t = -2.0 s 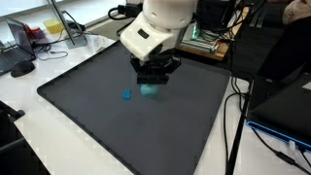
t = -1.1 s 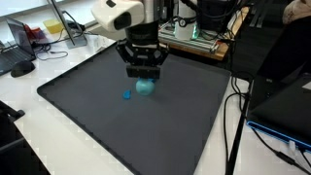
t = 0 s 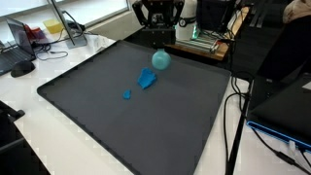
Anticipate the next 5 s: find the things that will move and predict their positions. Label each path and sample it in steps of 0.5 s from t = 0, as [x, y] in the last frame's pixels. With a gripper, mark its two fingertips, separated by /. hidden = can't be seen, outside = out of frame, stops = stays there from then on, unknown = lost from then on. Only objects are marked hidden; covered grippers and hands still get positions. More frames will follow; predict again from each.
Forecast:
teal spoon with black handle: [161, 59] [160, 50] [160, 48] [155, 48] [147, 47] [145, 51] [145, 58] [145, 62] [145, 63] [145, 65] [146, 67]
gripper: [152, 38]/[165, 39] [153, 27]/[165, 28] [153, 25]/[165, 26] [147, 28]/[157, 30] [137, 29]/[145, 30] [134, 36]/[140, 38] [134, 46]/[140, 48] [134, 49]/[139, 51] [134, 50]/[139, 52] [134, 53]/[139, 56] [133, 56]/[138, 58]

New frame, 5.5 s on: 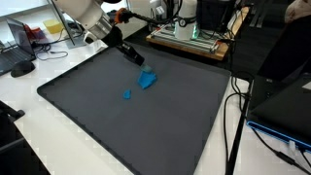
teal spoon with black handle: [146, 69] [146, 69] [145, 70] [144, 71] [144, 71] [143, 72] [143, 72] [143, 72] [139, 72] [133, 72] [126, 74]
gripper: [132, 57]/[137, 60] [132, 59]/[137, 62] [131, 61]/[135, 64] [130, 63]/[134, 66] [129, 64]/[133, 67] [128, 64]/[133, 67] [128, 63]/[132, 66] [128, 62]/[132, 65] [128, 59]/[132, 62] [123, 57]/[126, 60] [119, 58]/[122, 62]

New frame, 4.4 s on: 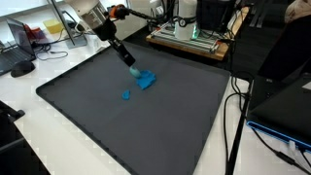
teal spoon with black handle: [135, 71] [127, 74] [123, 78] [119, 80] [116, 84] [118, 86] [120, 88] [124, 88] [132, 86] [140, 83] [148, 79]
gripper: [125, 57]/[128, 60] [119, 58]/[122, 61] [117, 61]/[121, 64] [114, 62]/[117, 66] [111, 65]/[115, 68] [114, 67]/[118, 71] [117, 69]/[123, 74] [121, 71]/[129, 75] [129, 70]/[138, 73] [136, 68]/[146, 69] [142, 65]/[152, 64]

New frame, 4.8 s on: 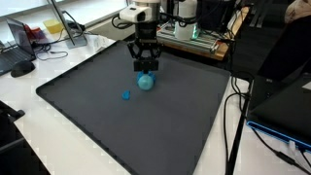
teal spoon with black handle: [145, 81] [152, 75] [158, 69] [157, 62] [153, 58] [149, 58] [145, 60] [140, 61] [135, 62] [128, 61] [124, 63]
gripper: [141, 66]/[151, 66] [145, 62]/[154, 61] [150, 55]/[159, 52] [148, 46]/[157, 43] [140, 43]/[150, 39] [139, 44]/[149, 40] [131, 46]/[140, 43] [126, 49]/[134, 45] [123, 49]/[131, 44] [116, 48]/[124, 44] [113, 49]/[120, 46]

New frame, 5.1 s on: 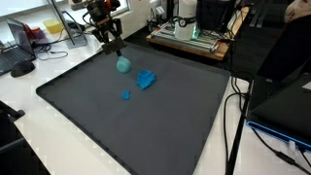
teal spoon with black handle: [123, 63] [123, 64] [123, 64] [124, 63] [125, 63] [125, 64] [126, 67] [125, 68] [123, 69] [121, 70] [119, 72]
gripper: [113, 50]/[120, 47] [114, 50]/[120, 47] [115, 49]/[120, 48] [116, 48]/[120, 47] [117, 48]/[121, 47] [118, 49]/[121, 48] [120, 51]/[122, 51] [121, 51]/[122, 53] [118, 50]/[118, 53] [114, 51]/[114, 55] [115, 52]/[116, 57]

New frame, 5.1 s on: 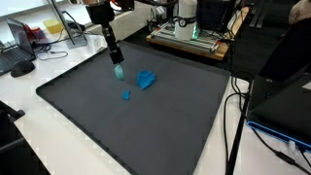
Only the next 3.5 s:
teal spoon with black handle: [119, 72] [122, 73] [125, 71] [129, 68] [134, 65] [138, 62] [140, 59] [140, 56]
gripper: [115, 53]/[117, 57] [117, 54]/[121, 58] [118, 53]/[124, 56] [123, 50]/[130, 52] [127, 46]/[135, 48] [131, 44]/[139, 46] [133, 42]/[141, 44] [134, 36]/[142, 38]

